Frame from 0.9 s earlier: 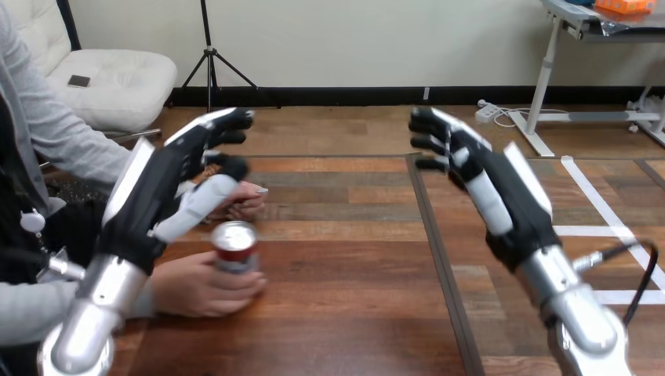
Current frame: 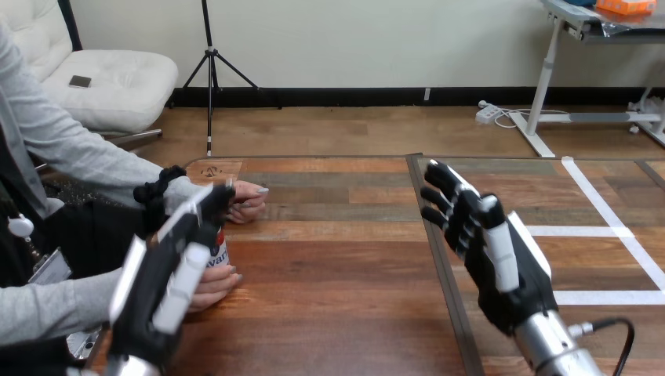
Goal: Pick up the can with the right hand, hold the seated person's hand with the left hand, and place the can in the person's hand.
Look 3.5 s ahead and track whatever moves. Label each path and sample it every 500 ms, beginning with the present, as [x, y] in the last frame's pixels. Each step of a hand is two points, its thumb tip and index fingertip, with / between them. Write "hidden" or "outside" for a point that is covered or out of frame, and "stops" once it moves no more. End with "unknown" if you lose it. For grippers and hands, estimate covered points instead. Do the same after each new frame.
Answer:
red and white can: [207, 254] [204, 254] [205, 254] [191, 247] [169, 240] [148, 234] stops
left robot hand: [221, 194]/[231, 186] [204, 242]/[231, 208] [183, 256]/[208, 220] [169, 252]/[194, 218] [159, 248]/[184, 214] [153, 247]/[178, 211] [153, 247]/[174, 210] [153, 247]/[173, 210]
right robot hand: [488, 199]/[430, 165] [494, 213]/[434, 182] [491, 228]/[434, 202] [495, 231]/[440, 207] [499, 230]/[443, 209] [498, 230]/[439, 210] stops
human hand (person's right) on the left: [190, 254]/[234, 269] [186, 255]/[233, 269] [186, 256]/[233, 269] [171, 251]/[217, 262] [152, 245]/[195, 254] [135, 241]/[173, 249] stops

